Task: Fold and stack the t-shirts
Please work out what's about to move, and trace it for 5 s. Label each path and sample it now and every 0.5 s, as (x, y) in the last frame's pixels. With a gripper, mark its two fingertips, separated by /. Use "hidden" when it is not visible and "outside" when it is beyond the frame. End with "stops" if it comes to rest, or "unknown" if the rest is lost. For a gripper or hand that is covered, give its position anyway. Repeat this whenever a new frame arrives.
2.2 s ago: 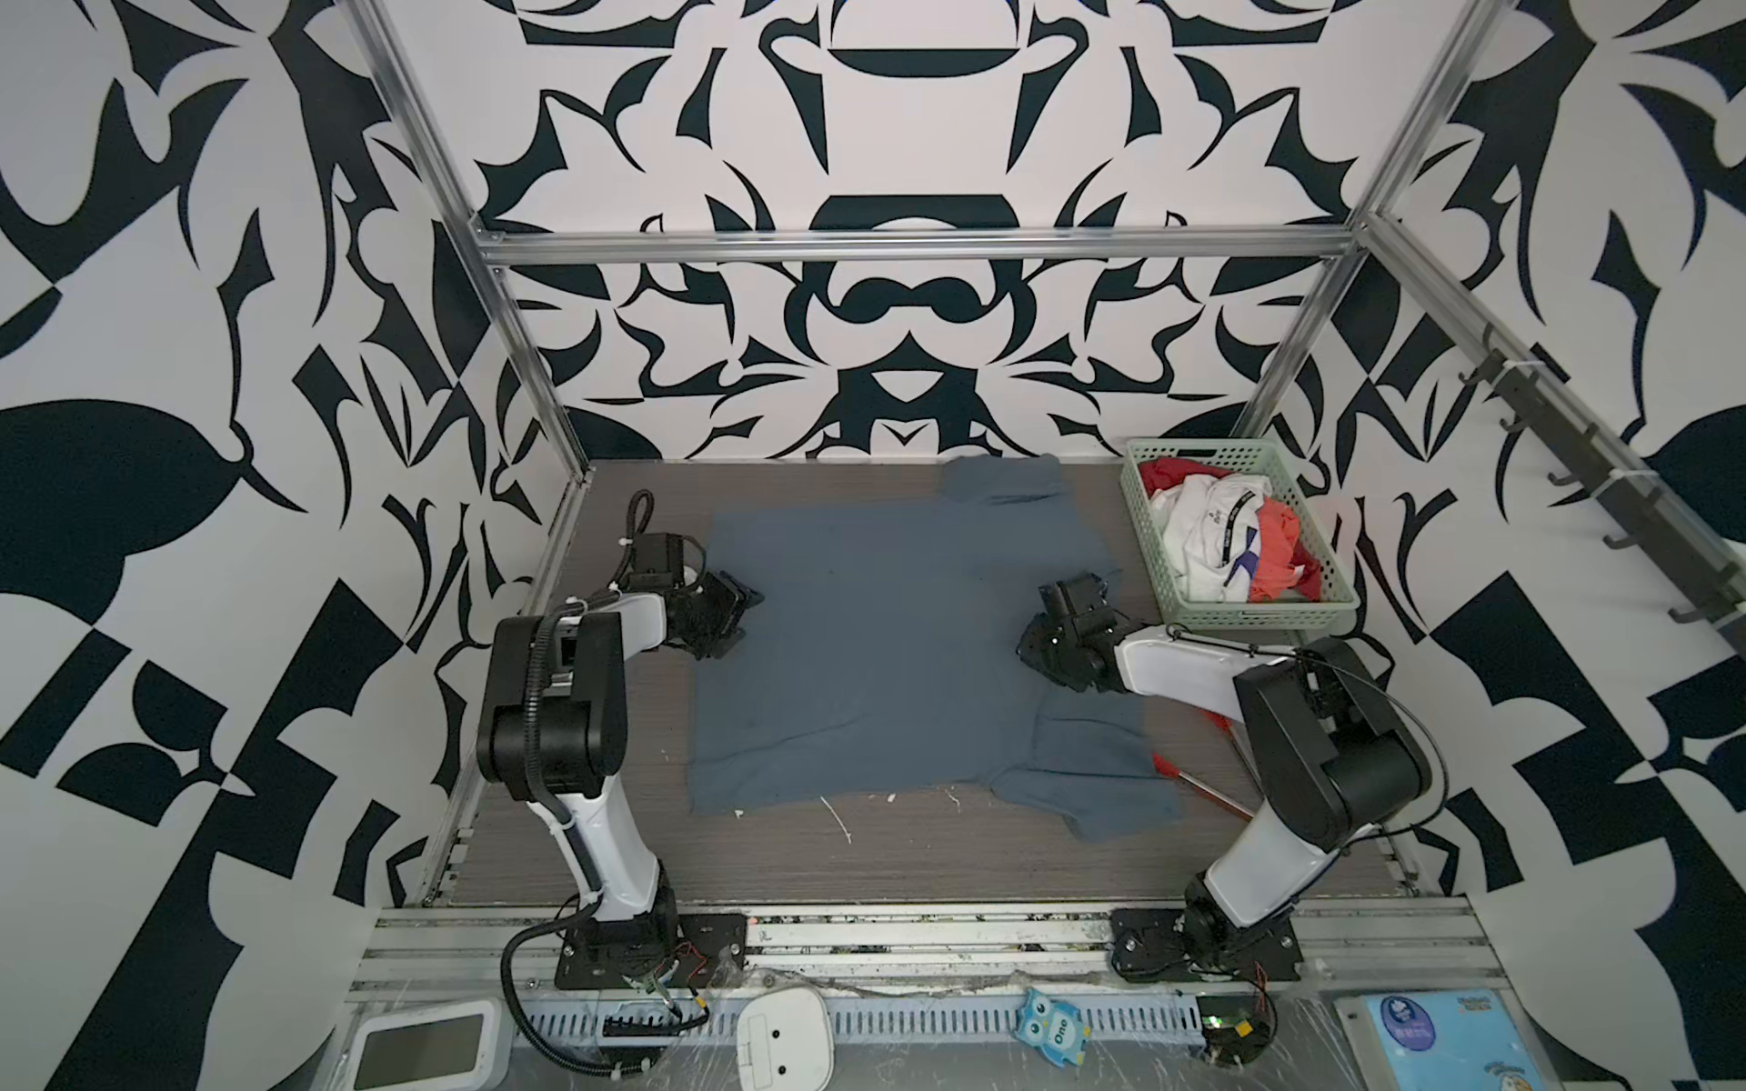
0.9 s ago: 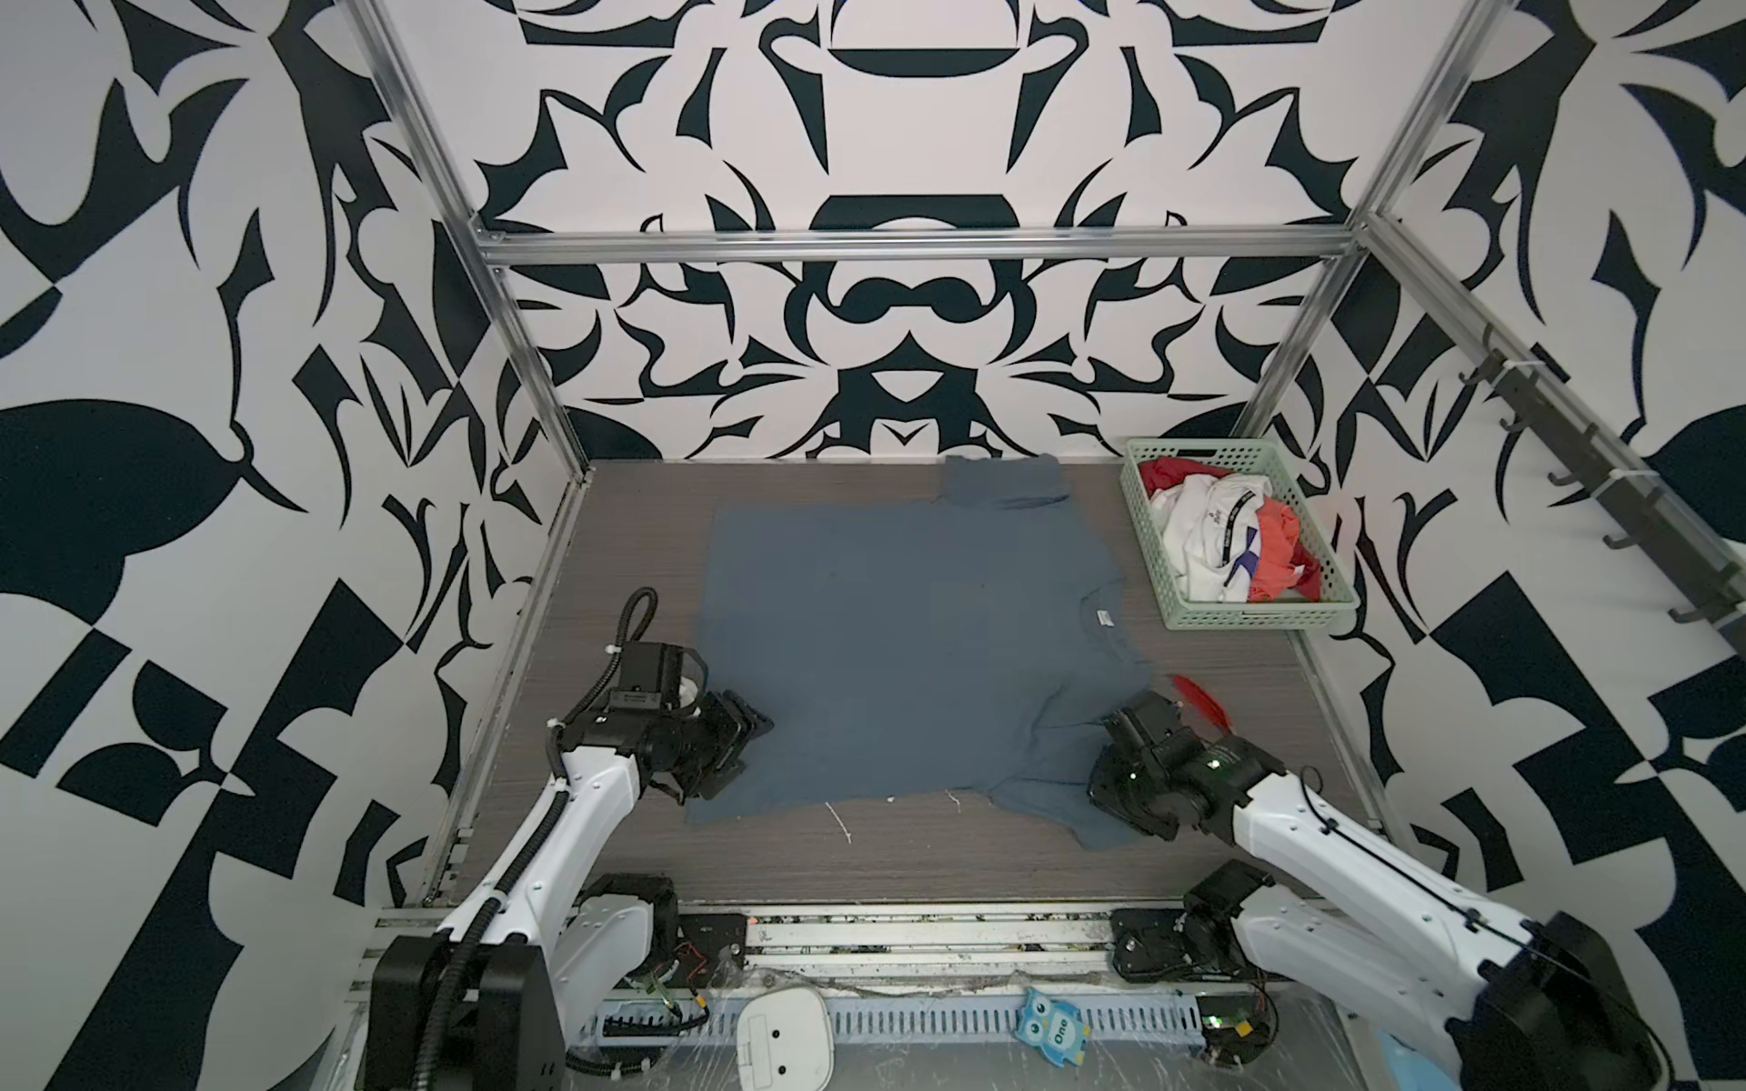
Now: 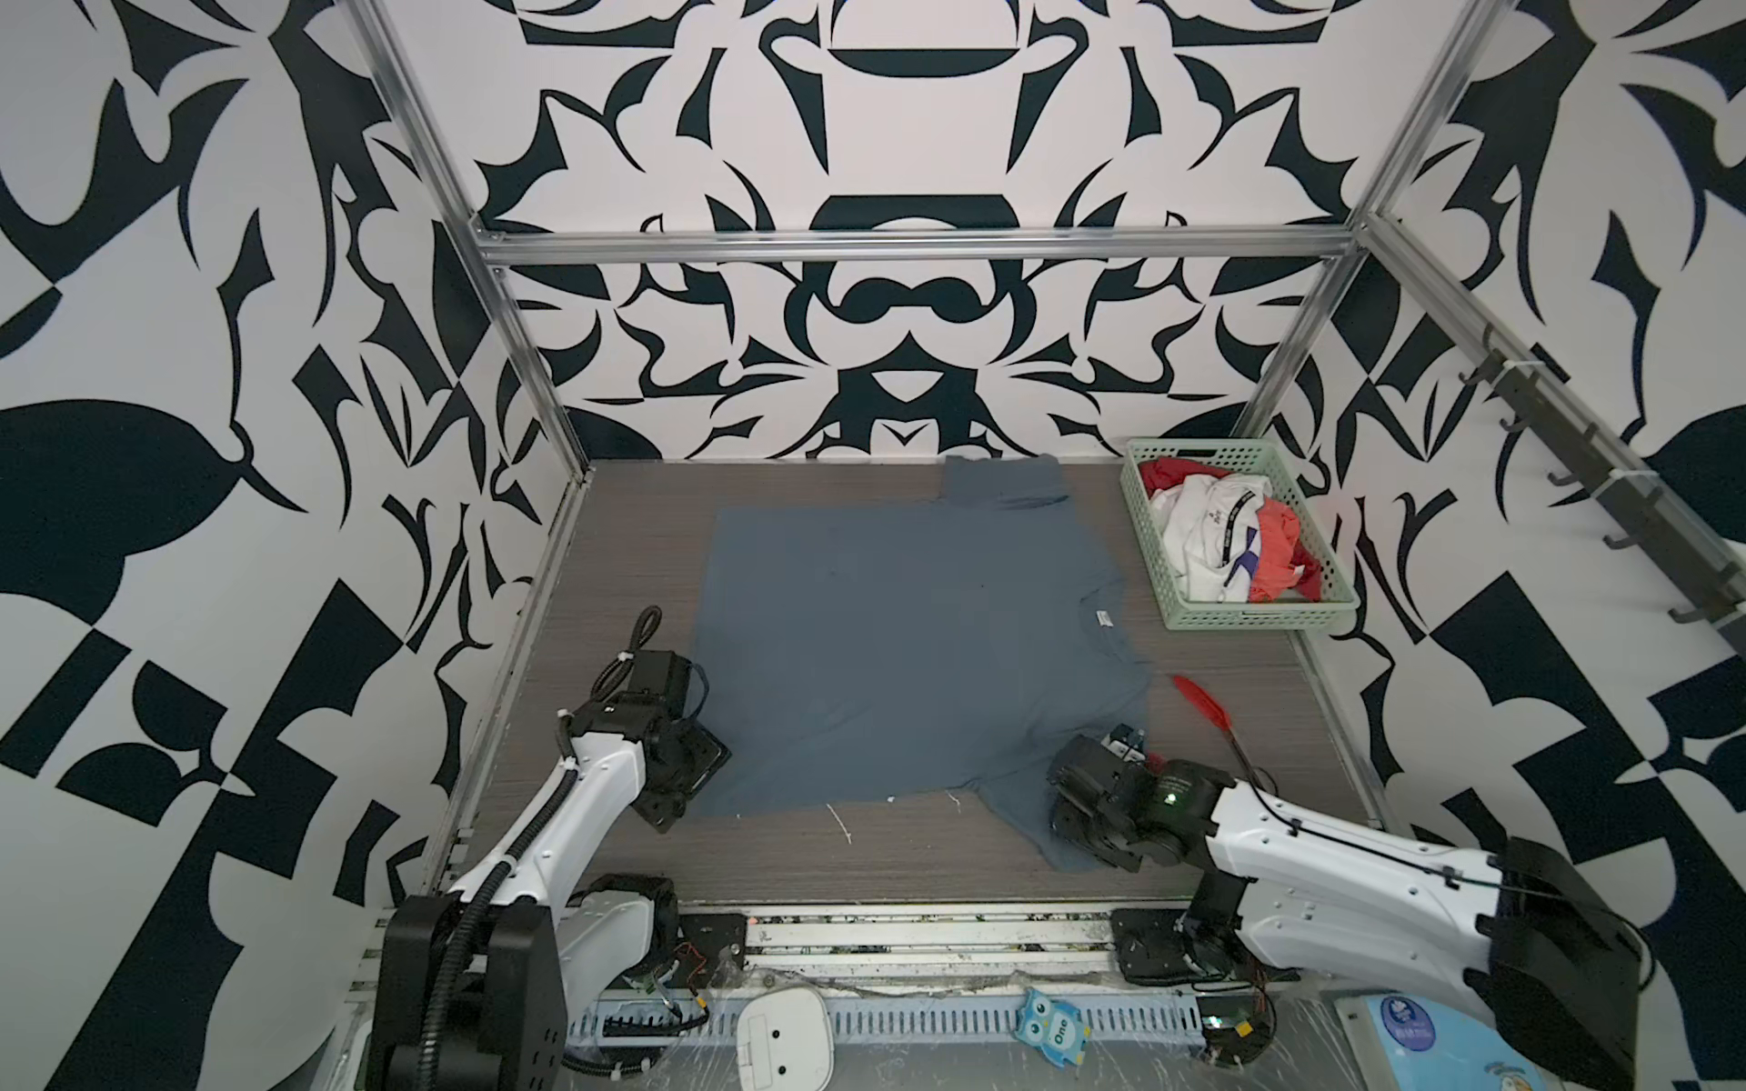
robot's left gripper: (675, 809)/(714, 765) (657, 693)/(709, 645) (703, 570)/(759, 537) (694, 520)/(741, 485) (700, 514)/(736, 481) (705, 520)/(738, 485) (707, 524)/(739, 488) (697, 521)/(733, 488) (721, 503)/(754, 483) (742, 501)/(746, 499) (740, 498)/(741, 498)
robot's right gripper: (1059, 823)/(1079, 834) (1040, 704)/(1077, 717) (1039, 478)/(1078, 485) (1028, 452)/(1059, 463) (1057, 439)/(1084, 453) (1037, 461)/(1058, 475) (1020, 470)/(1022, 472) (1038, 435)/(1038, 435) stops

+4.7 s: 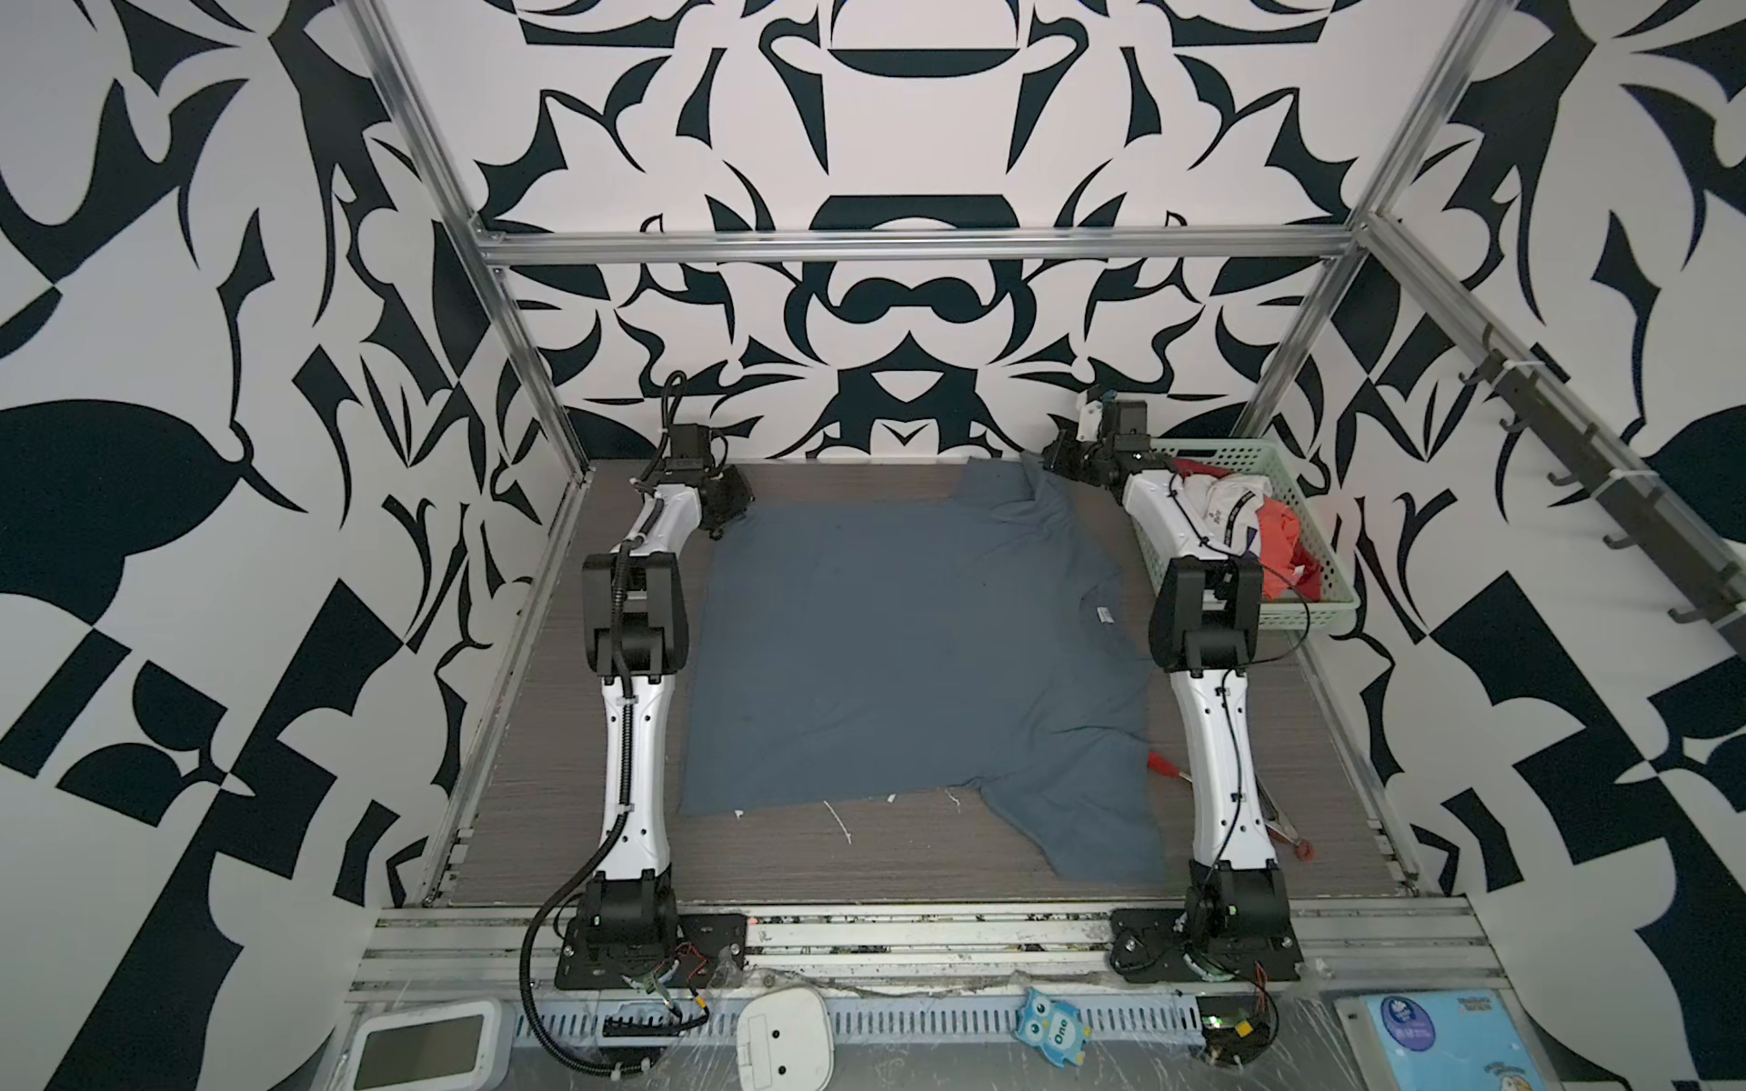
robot's left gripper: (743, 500)/(744, 499) (730, 475)/(731, 474) (712, 465)/(713, 464) (719, 480)/(719, 479) (721, 488)/(722, 488) (722, 494)/(723, 493) (711, 467)/(712, 466) (714, 508)/(715, 507) (708, 544)/(709, 543) (707, 580)/(708, 579) (680, 600)/(703, 576)
robot's right gripper: (1039, 449)/(1039, 449) (1052, 413)/(1052, 413) (1057, 397)/(1071, 400) (1018, 470)/(1047, 481) (1005, 458)/(1026, 470) (991, 469)/(991, 469) (1036, 400)/(1036, 400) (1060, 480)/(1060, 480) (1072, 509)/(1072, 509) (1075, 559)/(1085, 559) (1092, 537)/(1120, 539)

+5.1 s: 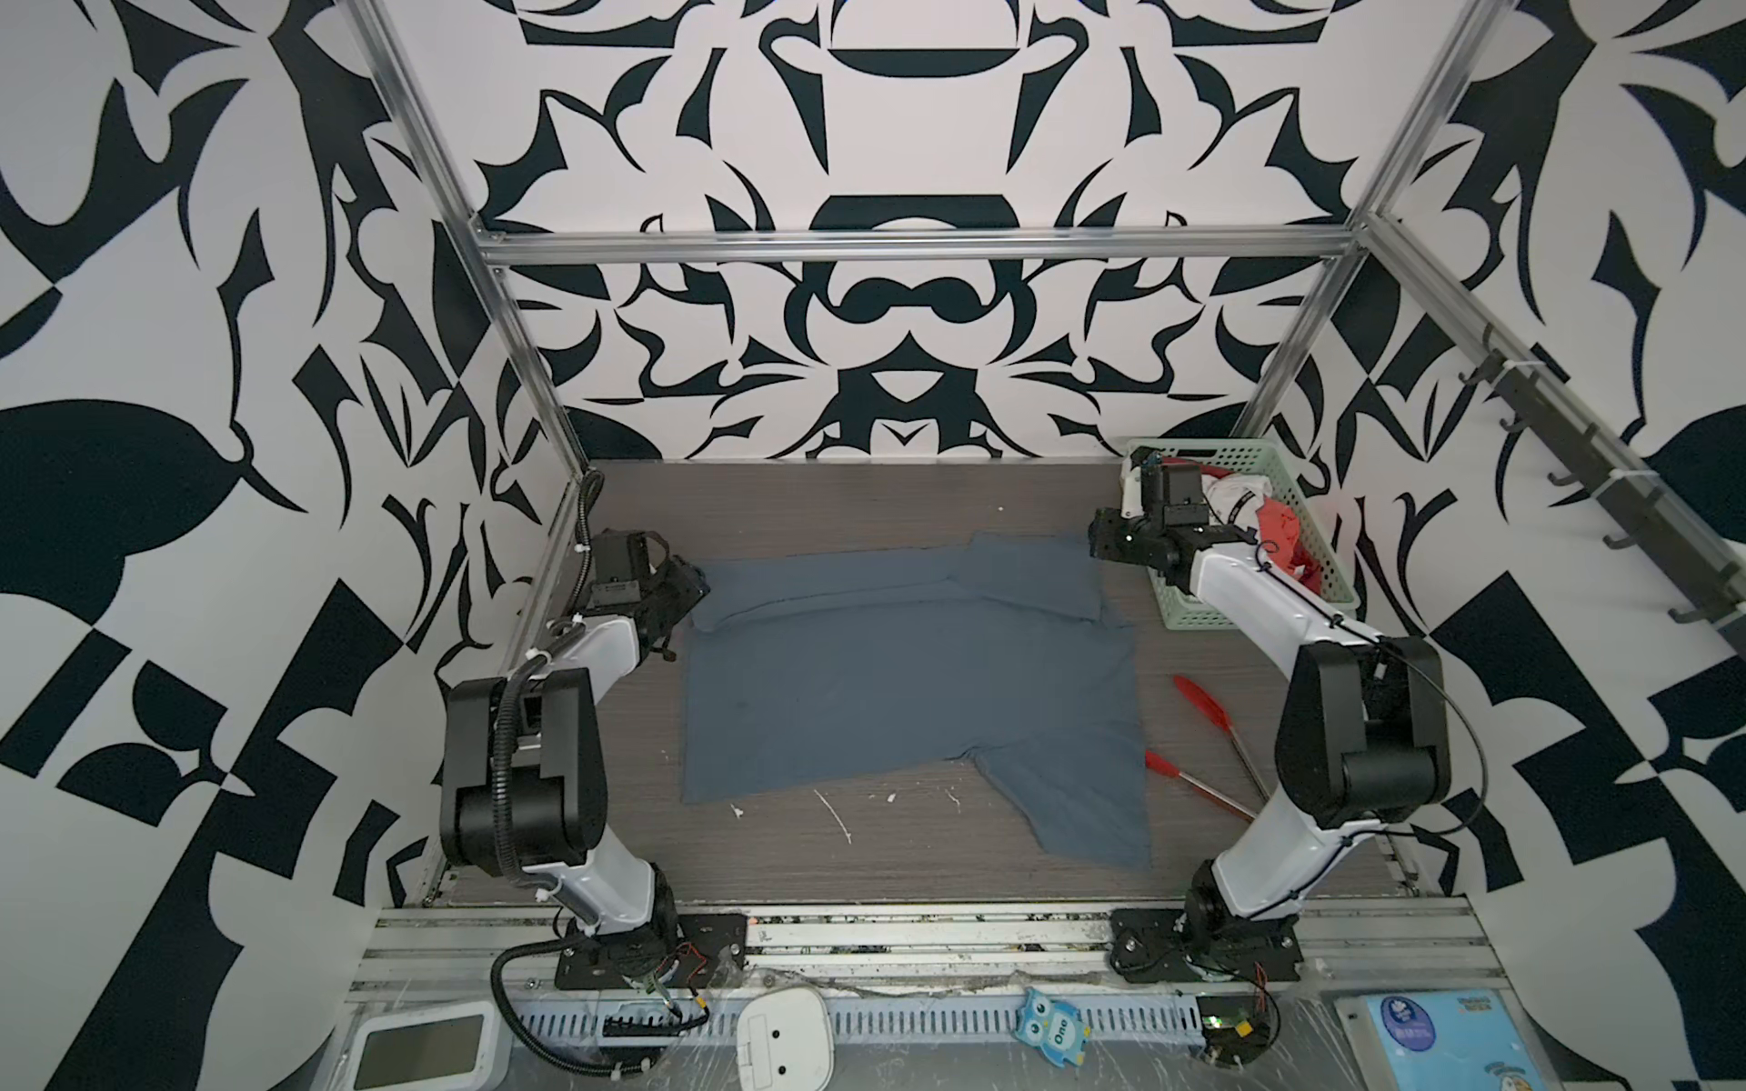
robot's left gripper: (677, 598)/(701, 573) (705, 580)/(731, 555) (732, 594)/(758, 570) (732, 596)/(758, 573) (732, 599)/(758, 575) (732, 604)/(758, 580) (732, 604)/(758, 580) (732, 604)/(759, 579) (728, 608)/(756, 584) (715, 611)/(745, 589) (728, 592)/(754, 568)
robot's right gripper: (1089, 529)/(1118, 533) (1053, 549)/(1075, 555) (1052, 527)/(1078, 532) (1091, 537)/(1115, 547) (1084, 549)/(1093, 554) (1092, 551)/(1092, 551) (1103, 536)/(1103, 536) (1081, 573)/(1081, 573) (1099, 617)/(1099, 617) (1109, 626)/(1109, 626) (1110, 643)/(1110, 643)

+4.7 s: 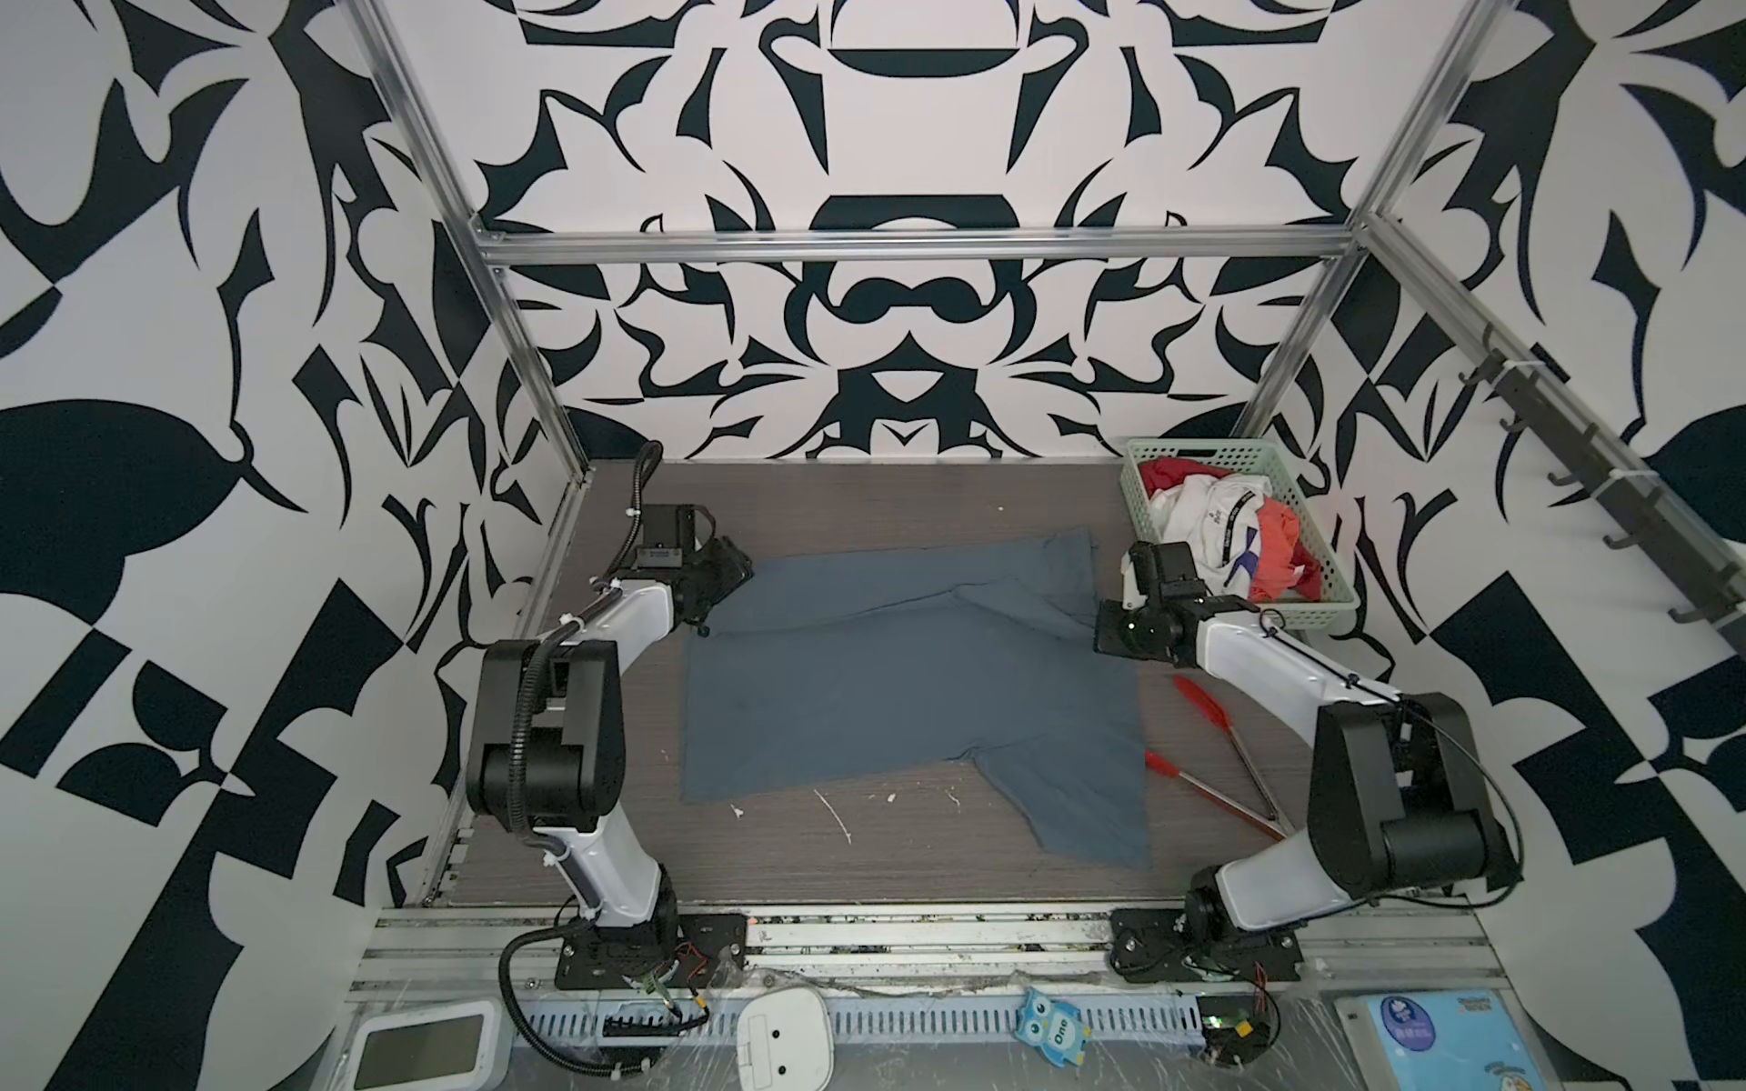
robot's left gripper: (720, 584)/(748, 561) (730, 591)/(756, 567) (737, 591)/(763, 567) (736, 598)/(763, 574) (734, 604)/(761, 580) (733, 608)/(760, 584) (732, 608)/(759, 584) (731, 613)/(759, 589) (729, 621)/(757, 597) (710, 643)/(750, 611) (680, 780)/(726, 732)
robot's right gripper: (1110, 634)/(1110, 634) (1110, 650)/(1116, 651) (1085, 590)/(1106, 596) (995, 594)/(1017, 597) (1003, 579)/(1026, 582) (1001, 587)/(1009, 588) (1006, 585)/(1006, 585) (1001, 638)/(1006, 638) (984, 628)/(997, 627) (1033, 666)/(1059, 665) (1108, 751)/(1158, 766)

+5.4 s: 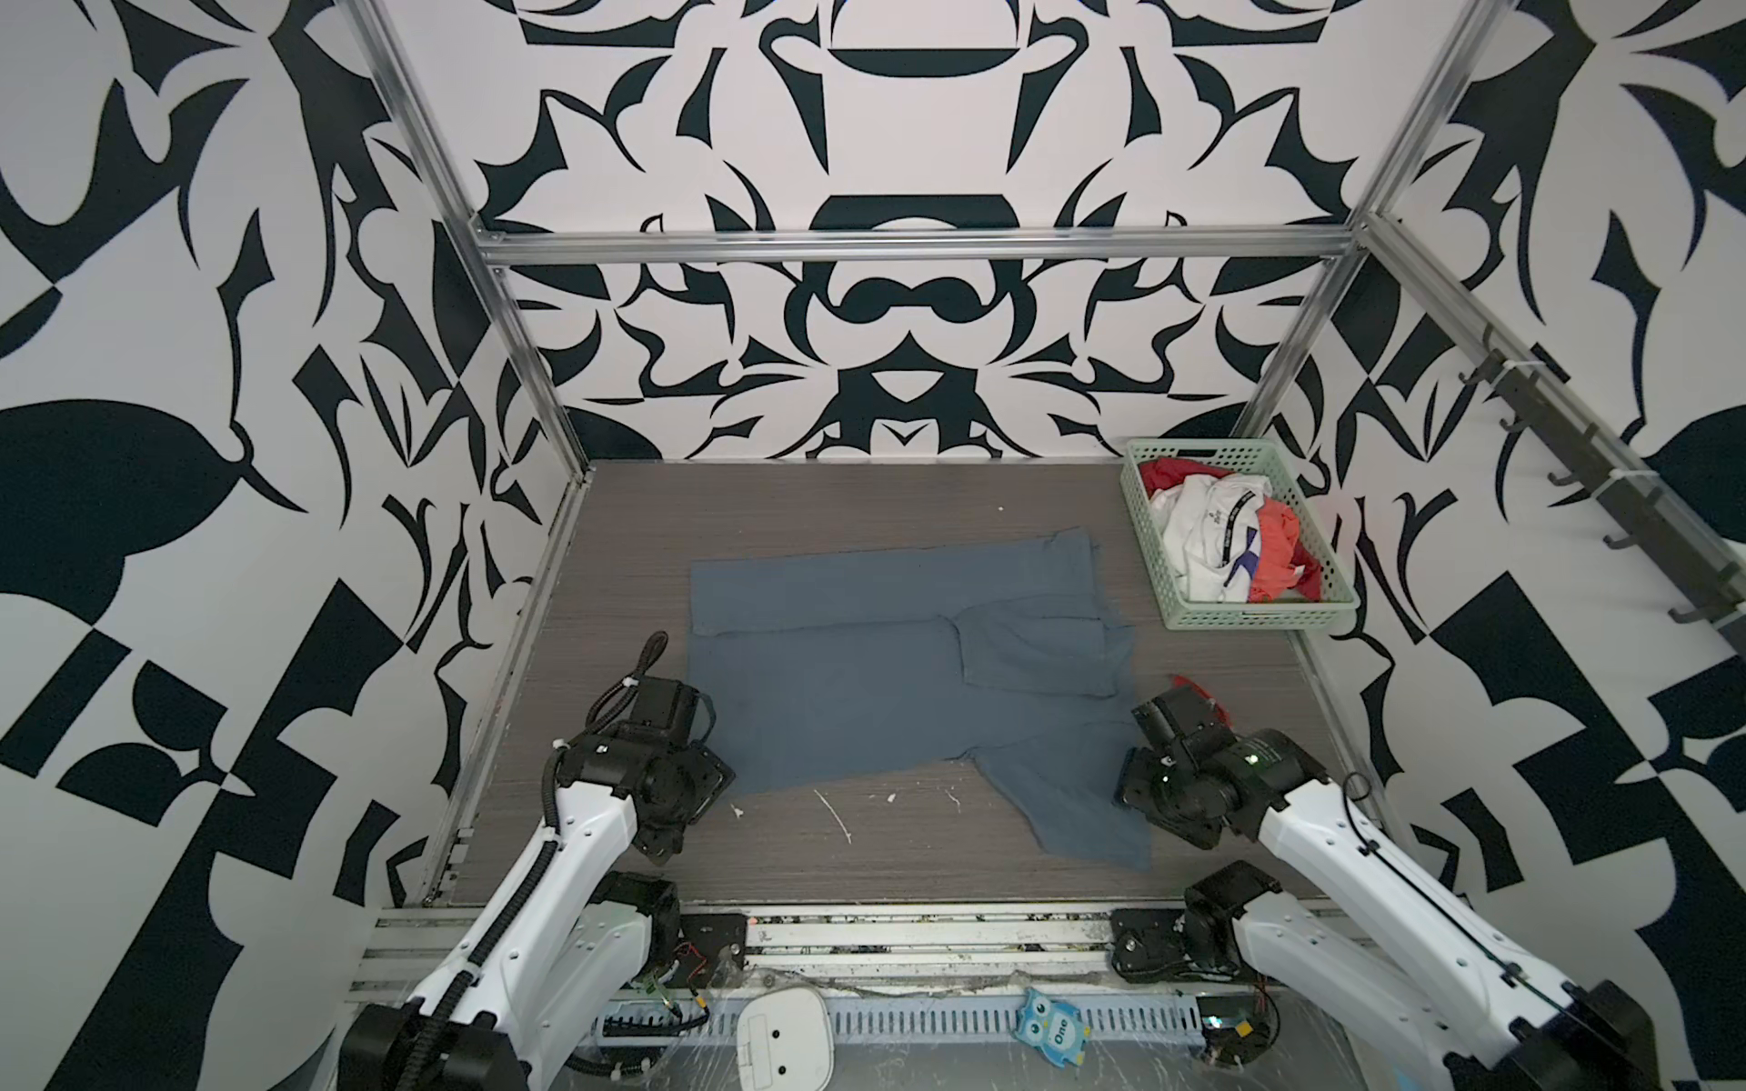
blue-grey t-shirt: (925, 679) (925, 679) (925, 679) (925, 676) (920, 662) (911, 639) (905, 624) stops
robot's left gripper: (673, 836)/(716, 783) (689, 810)/(718, 771) (698, 790)/(712, 770) (706, 788)/(708, 786) (702, 746)/(703, 743) (708, 656)/(710, 654) (712, 653)/(714, 651) (712, 651)/(714, 649) (707, 649)/(709, 647) stops
robot's right gripper: (1119, 793)/(1167, 817) (1122, 811)/(1174, 844) (1104, 835)/(1145, 868) (1123, 854)/(1128, 859) (1131, 773)/(1131, 773) (1079, 614)/(1079, 614) (1081, 590)/(1081, 590) (1078, 552)/(1078, 552) (1067, 554)/(1067, 554) (1064, 542)/(1064, 542) (1064, 531)/(1064, 531)

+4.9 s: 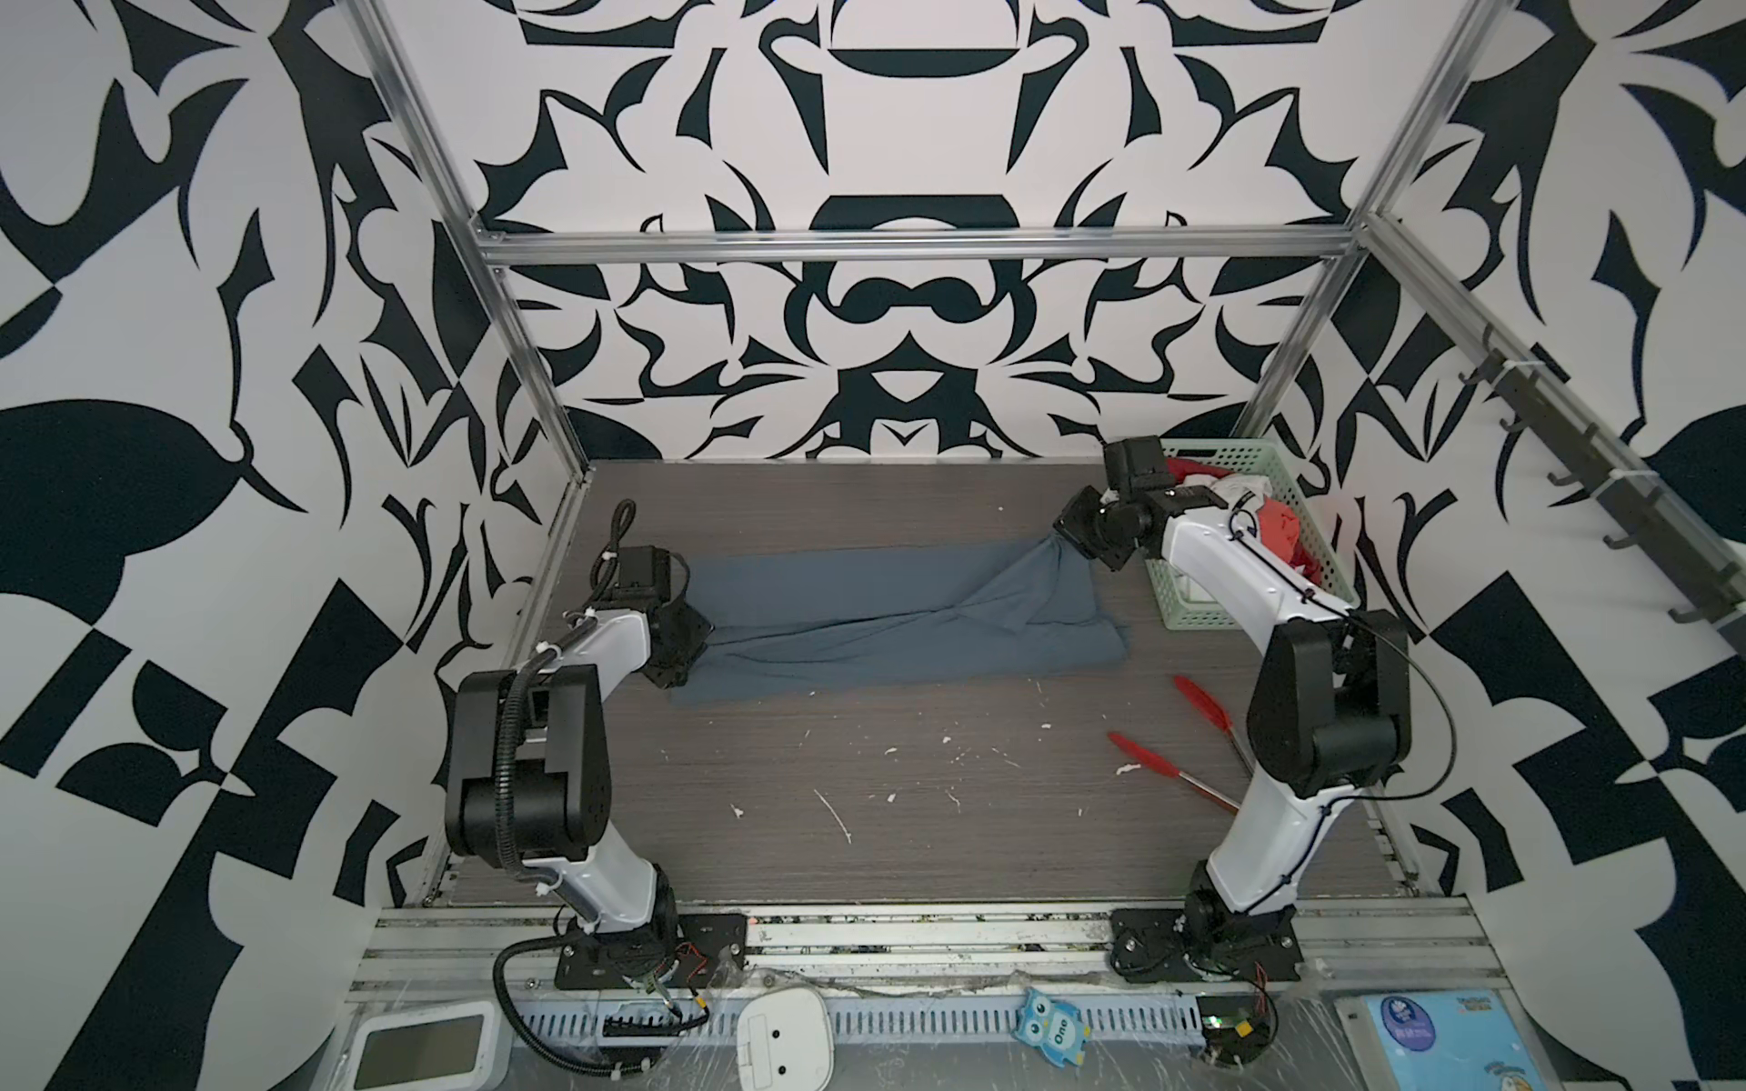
robot's left gripper: (694, 651)/(695, 649) (679, 647)/(692, 630) (656, 624)/(682, 592) (663, 648)/(691, 610) (667, 655)/(705, 607) stops
robot's right gripper: (1066, 534)/(1066, 534) (1049, 528)/(1050, 529) (1030, 469)/(1052, 491) (1000, 618)/(1019, 632) (998, 621)/(1020, 637) (1000, 630)/(1007, 636) (1002, 621)/(1002, 621) (966, 554)/(974, 559) (969, 529)/(986, 537) (970, 565)/(985, 573) (965, 569)/(980, 576)

